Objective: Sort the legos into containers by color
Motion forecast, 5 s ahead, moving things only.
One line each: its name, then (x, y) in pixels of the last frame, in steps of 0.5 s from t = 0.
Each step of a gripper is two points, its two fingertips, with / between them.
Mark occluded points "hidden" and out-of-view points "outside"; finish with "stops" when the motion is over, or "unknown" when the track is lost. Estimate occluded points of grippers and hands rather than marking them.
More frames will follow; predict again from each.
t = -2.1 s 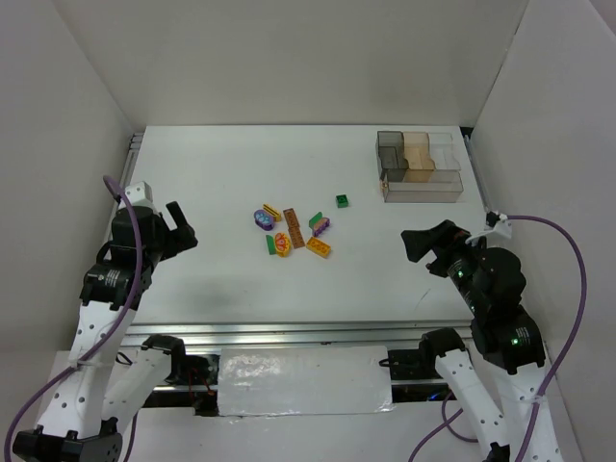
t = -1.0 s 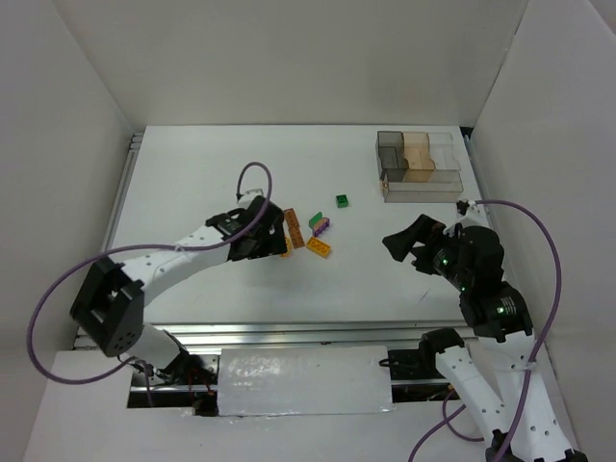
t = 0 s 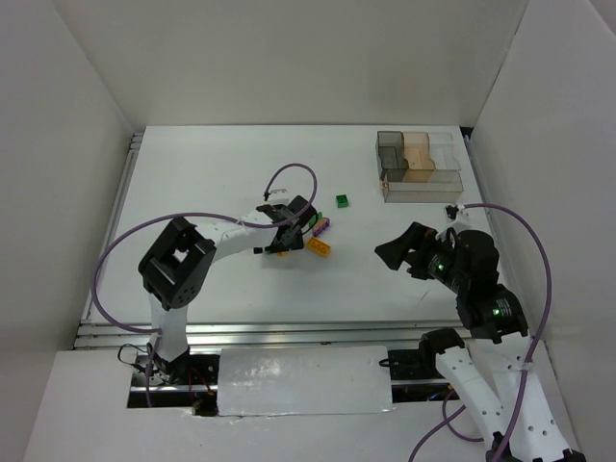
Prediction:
rounded yellow brick with orange print: (282, 244) (280, 244) (298, 251) (314, 275) (320, 283) (317, 281) (325, 283) (329, 306) stops
long green brick: (271, 244) hidden (293, 247) (306, 265) (313, 271) (315, 267) (323, 268) (325, 291) (325, 294) stops
robot's left gripper: (260, 247)/(287, 244) (262, 244)/(284, 241) (284, 247)/(308, 254) (308, 263)/(319, 288) (315, 271)/(324, 298) (311, 264)/(324, 297) (308, 254)/(323, 287) (318, 280)/(328, 306) (323, 284)/(332, 303) (325, 284)/(332, 304) (328, 291)/(331, 302)
robot's right gripper: (376, 247)/(401, 255) (375, 247)/(399, 254) (365, 246)/(386, 254) (325, 261)/(343, 261) (310, 282)/(318, 282) (312, 276)/(320, 273) (319, 284)/(321, 275) (325, 305)/(322, 294) stops

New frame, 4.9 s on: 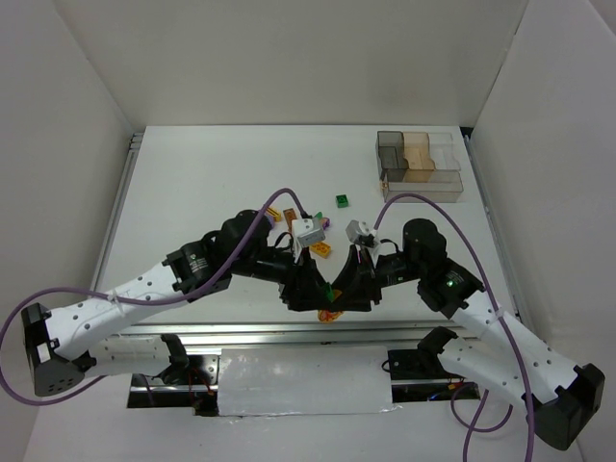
rounded yellow brick with orange print: (331, 308) (331, 305) (321, 281) (329, 278) (332, 275) (360, 216) (415, 179) (427, 174) (428, 184) hidden (428, 185)
long green brick: (326, 296) (322, 297) (307, 274) (314, 271) (312, 270) (285, 245) hidden hidden hidden (252, 251) (269, 255)
robot's left gripper: (327, 287)/(332, 306) (326, 287)/(330, 298) (309, 264)/(312, 276) (319, 263)/(321, 274) (317, 261)/(319, 272) (286, 240)/(293, 248) (232, 251)/(245, 255) (233, 251)/(246, 255) (235, 251)/(248, 255) (249, 243)/(259, 248) (279, 250)/(280, 259)
robot's right gripper: (327, 307)/(324, 295) (329, 315)/(323, 285) (329, 290)/(327, 263) (331, 283)/(326, 270) (332, 282)/(330, 270) (354, 222)/(359, 218) (417, 172)/(426, 179) (428, 167)/(436, 175) (424, 168)/(440, 184) (350, 171)/(371, 179) (305, 252)/(308, 241)

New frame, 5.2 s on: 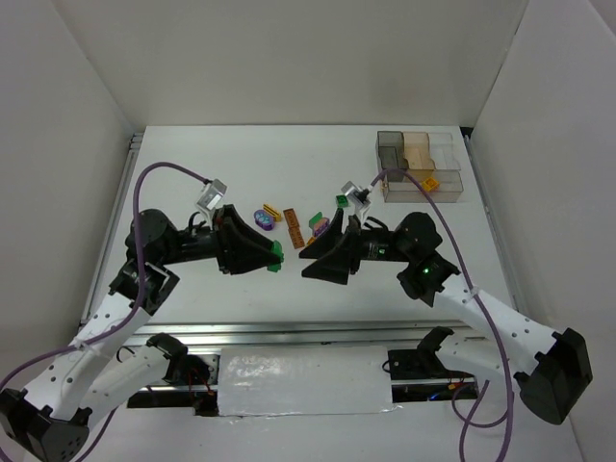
long green brick: (275, 256) (276, 251) (276, 251) (277, 253) (320, 202) hidden hidden (388, 164) hidden hidden (388, 164)
robot's left gripper: (279, 248)/(279, 257) (279, 243)/(279, 249) (280, 244)/(279, 250) (270, 228)/(278, 241) (200, 216)/(233, 215) (196, 247)/(230, 249) (200, 247)/(233, 251) (202, 248)/(235, 252) (203, 248)/(236, 252) (206, 248)/(239, 254) (209, 248)/(241, 254)
robot's right gripper: (302, 270)/(299, 254) (274, 276)/(275, 258) (269, 264)/(271, 256) (270, 265)/(271, 256) (339, 176)/(349, 176) (383, 144)/(394, 144) (388, 151)/(400, 152) (375, 148)/(398, 150) (319, 171)/(340, 169) (330, 201)/(351, 199) (332, 205)/(347, 203)

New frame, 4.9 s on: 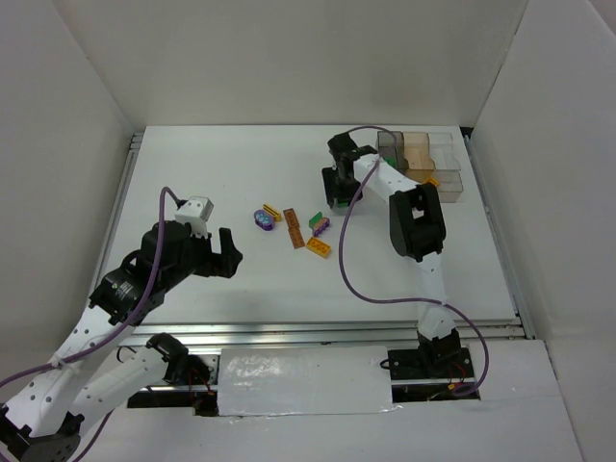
small square green brick: (342, 201) (342, 201) hidden hidden (396, 165) (396, 170) stops
purple brick with tan face: (321, 226) (321, 226) (321, 226) (321, 226) (321, 226) (321, 226) (321, 226) (321, 226) hidden (337, 229) hidden
medium green brick: (315, 219) (315, 219) (315, 219) (315, 219) (315, 219) (315, 219) hidden hidden hidden (334, 219) hidden
robot's left gripper: (208, 248)/(241, 254) (209, 248)/(242, 254) (209, 248)/(242, 254) (211, 248)/(243, 255) (211, 248)/(243, 255) (245, 226)/(276, 231) (295, 210)/(320, 223) (307, 215)/(325, 227) (314, 217)/(325, 226) (332, 212)/(339, 230) (339, 246)/(344, 266)
robot's right gripper: (331, 206)/(348, 204) (336, 203)/(346, 202) (373, 137)/(383, 138) (381, 150)/(391, 151) (377, 148)/(403, 152) (372, 153)/(402, 161) (382, 195)/(409, 200) (373, 213)/(397, 215) (372, 215)/(396, 218) (354, 225)/(370, 230) (334, 248)/(345, 249)

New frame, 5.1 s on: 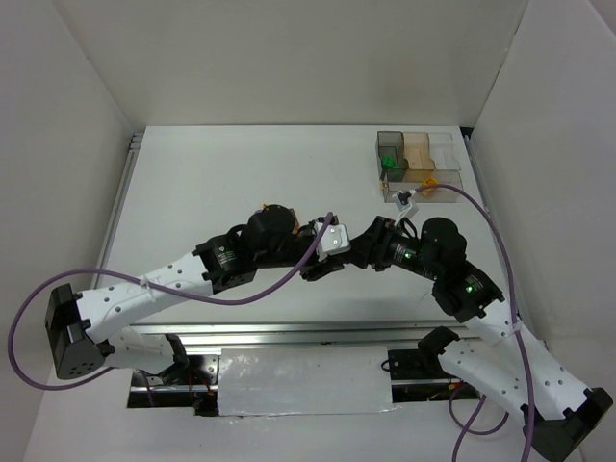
purple brick with tan face: hidden hidden (322, 258) (335, 275) (337, 281) (334, 287) (337, 285) (340, 282) (337, 282) stops
medium green brick: hidden hidden (321, 249) (331, 265) (329, 275) (328, 278) (330, 274) (332, 272) (331, 270) stops
robot's left gripper: (339, 245)/(344, 266) (334, 244)/(339, 264) (329, 232)/(342, 270) (304, 231)/(323, 264) (327, 271)/(334, 296) (326, 279)/(330, 291) (330, 275)/(332, 288) (333, 271)/(336, 284) (329, 269)/(334, 282) stops
robot's right gripper: (334, 249)/(344, 249) (331, 253)/(338, 253) (326, 252)/(332, 250) (340, 273)/(339, 264) (338, 282)/(335, 271) (335, 287)/(332, 276) (334, 297)/(325, 272) (329, 291)/(323, 265) (327, 283)/(326, 261) (331, 286)/(328, 267) (331, 283)/(328, 266)

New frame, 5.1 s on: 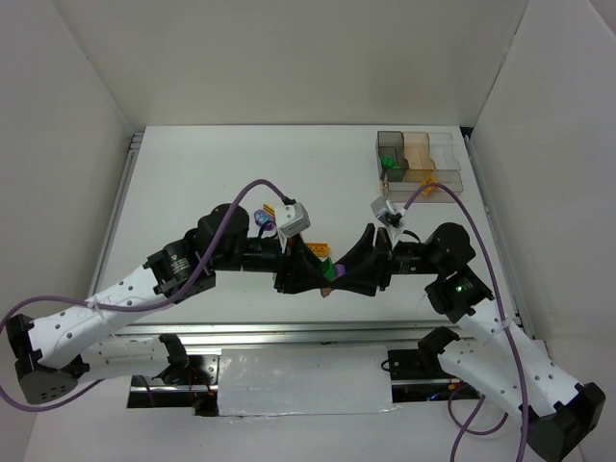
purple brick with tan face: (334, 279) (338, 266) (360, 199) hidden (423, 153) (410, 162) hidden (410, 162) stops
medium green brick: (327, 269) (321, 265) (295, 249) (265, 257) (261, 261) (267, 258) (289, 262) (295, 267) (298, 265) (298, 266) (297, 256)
robot's left gripper: (326, 270)/(330, 283) (321, 265)/(324, 278) (293, 247)/(301, 259) (255, 264)/(266, 273) (256, 262)/(267, 271) (256, 258)/(267, 266) (292, 264)/(294, 275) (296, 268)/(294, 280) (300, 267)/(299, 278) (299, 269)/(298, 279) (300, 258)/(304, 280)
robot's right gripper: (330, 281)/(328, 269) (332, 279)/(330, 267) (344, 217)/(352, 213) (429, 131)/(438, 138) (423, 145)/(433, 151) (410, 141)/(432, 154) (321, 225)/(326, 214) (314, 273)/(308, 253) (299, 269)/(297, 253) (295, 264)/(294, 255) (293, 257)/(295, 248)

